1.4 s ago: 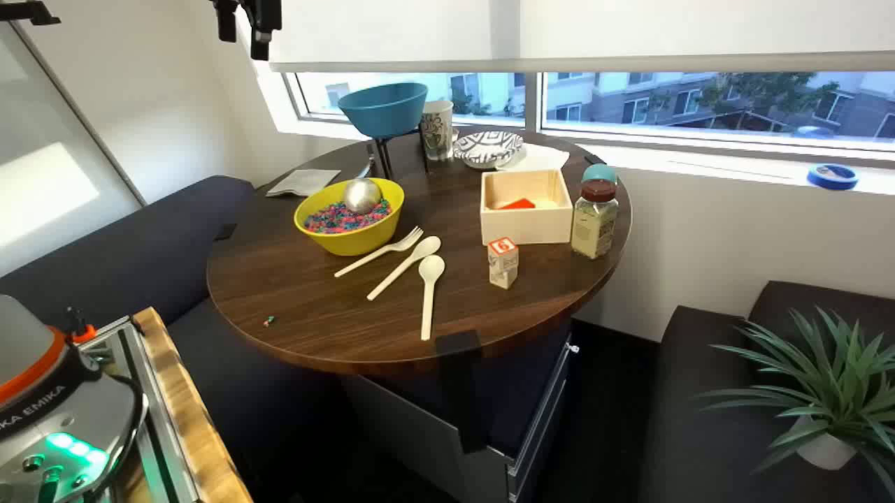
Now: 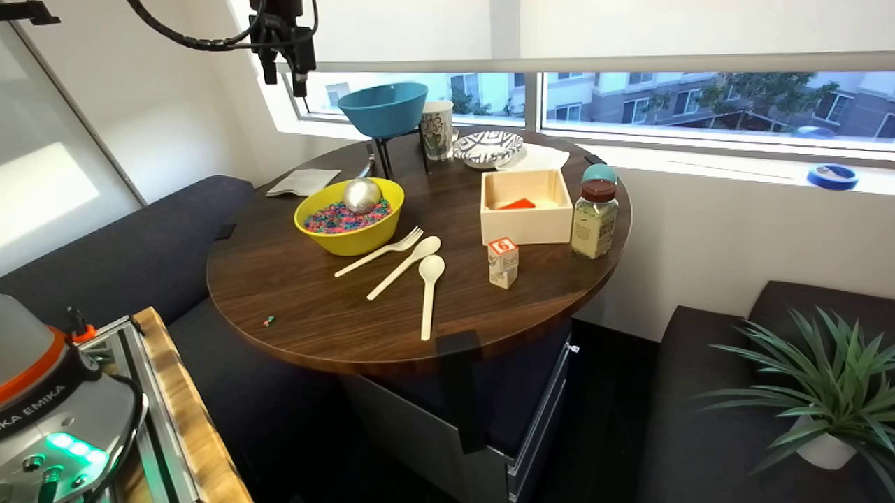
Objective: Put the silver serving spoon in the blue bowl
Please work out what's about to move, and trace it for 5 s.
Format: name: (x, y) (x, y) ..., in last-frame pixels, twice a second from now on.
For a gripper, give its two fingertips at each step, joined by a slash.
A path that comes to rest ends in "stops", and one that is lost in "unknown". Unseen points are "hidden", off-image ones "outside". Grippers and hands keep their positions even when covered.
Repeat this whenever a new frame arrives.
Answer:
gripper: (301, 97)/(273, 86) (297, 108)/(274, 101) (315, 133)/(293, 125) (337, 157)/(316, 145) (338, 175)/(317, 159) (339, 192)/(321, 176) (339, 196)/(328, 185) (338, 198)/(327, 187) (339, 195)/(330, 186) (340, 197)/(332, 188) (338, 199)/(333, 193)

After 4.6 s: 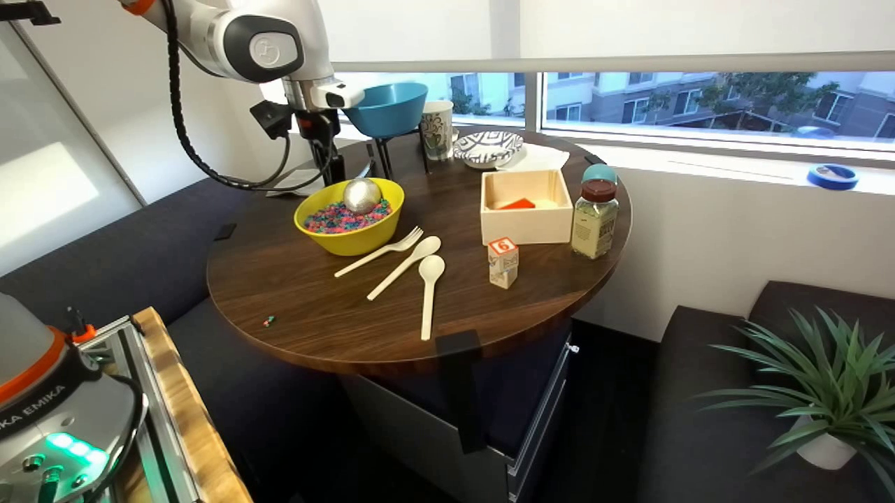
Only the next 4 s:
gripper: (339, 198)/(332, 190) (338, 199)/(335, 194) (338, 197)/(337, 196) (335, 168)/(335, 168) (310, 114)/(309, 114) (333, 71)/(333, 71) (377, 72)/(376, 72) (388, 61)/(369, 62) (304, 45)/(273, 44)

